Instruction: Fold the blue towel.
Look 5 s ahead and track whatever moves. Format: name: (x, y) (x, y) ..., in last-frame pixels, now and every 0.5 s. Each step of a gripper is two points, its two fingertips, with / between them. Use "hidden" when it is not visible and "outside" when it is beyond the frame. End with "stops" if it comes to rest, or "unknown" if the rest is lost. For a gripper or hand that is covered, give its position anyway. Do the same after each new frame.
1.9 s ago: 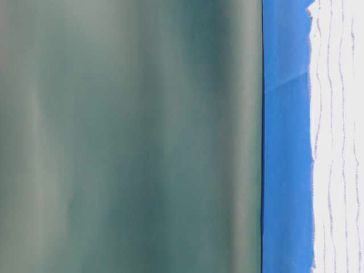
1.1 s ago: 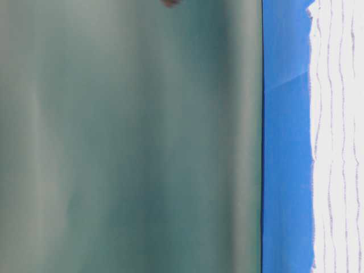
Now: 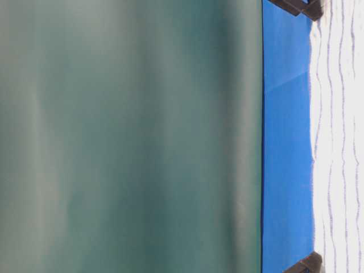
white towel with blue stripes: (339, 136) (338, 136) (330, 136) (323, 136) (313, 134) (315, 132) (343, 131) (361, 133) (362, 136) stops
left gripper: (317, 254)/(321, 263) (311, 256)/(314, 260) (285, 260)/(288, 264) (270, 260)/(274, 264) outside outside outside outside outside outside outside
right gripper: (315, 19)/(320, 14) (312, 18)/(317, 15) (287, 24)/(292, 21) (269, 26)/(273, 23) outside outside outside outside outside outside outside

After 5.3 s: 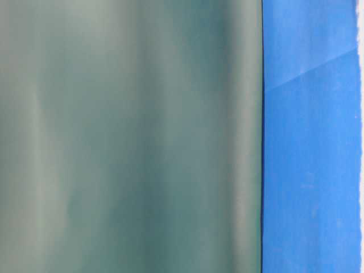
white towel with blue stripes: (362, 135) (358, 134) (310, 135) (298, 141) (293, 94) (292, 47) (302, 58) (313, 101) (317, 136) (323, 145) (326, 145)
left gripper: outside outside outside (226, 208)/(231, 212) (226, 107)/(232, 110) (230, 5)/(237, 7) (255, 16)/(262, 18) (308, 77)/(315, 79) (350, 144)/(355, 147) (363, 186)/(363, 195) (300, 251)/(309, 258)
right gripper: outside outside outside (207, 43)/(212, 40) (198, 74)/(202, 71) (194, 106)/(197, 103) (219, 106)/(223, 103) (233, 133)/(237, 130) (246, 155)/(249, 152) (258, 172)/(262, 169) (232, 143)/(237, 140)

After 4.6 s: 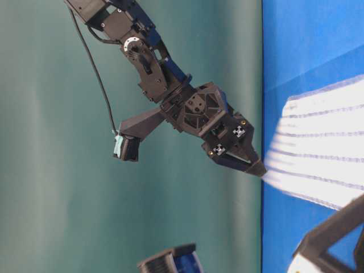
white towel with blue stripes: (324, 145) (326, 146) (326, 146) (326, 146) (326, 146) (326, 147) (324, 149) (319, 148) (311, 147) (302, 146) (306, 144)
left gripper: (363, 196)/(363, 208) (287, 263)/(297, 268) (260, 221)/(268, 225) (235, 180)/(240, 183) (264, 173)/(269, 181) (286, 168)/(291, 177) (288, 170)/(293, 174) (272, 167)/(276, 169) (255, 165)/(259, 167) (241, 168)/(246, 171) (257, 174)/(263, 178)
right gripper: (260, 175)/(266, 171) (226, 136)/(231, 133) (228, 118)/(233, 115) (230, 100)/(235, 97) (263, 113)/(268, 109) (288, 124)/(293, 120) (290, 125)/(294, 122) (279, 124)/(283, 121) (262, 121)/(266, 118) (251, 117)/(256, 114) (273, 104)/(279, 100)

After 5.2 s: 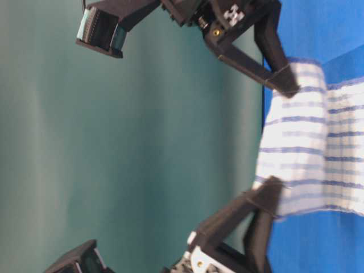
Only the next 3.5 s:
white towel with blue stripes: (312, 142) (337, 139) (340, 144) (344, 148) stops
left gripper: (274, 178)/(280, 182) (336, 184)/(343, 188) (343, 189)/(351, 204) (350, 194)/(360, 220) (306, 211)/(324, 243) (212, 250)/(221, 256) outside outside
right gripper: (291, 96)/(297, 91) (321, 92)/(328, 86) (333, 90)/(343, 84) (345, 87)/(358, 81) (287, 81)/(305, 70) (184, 46)/(197, 20) outside outside

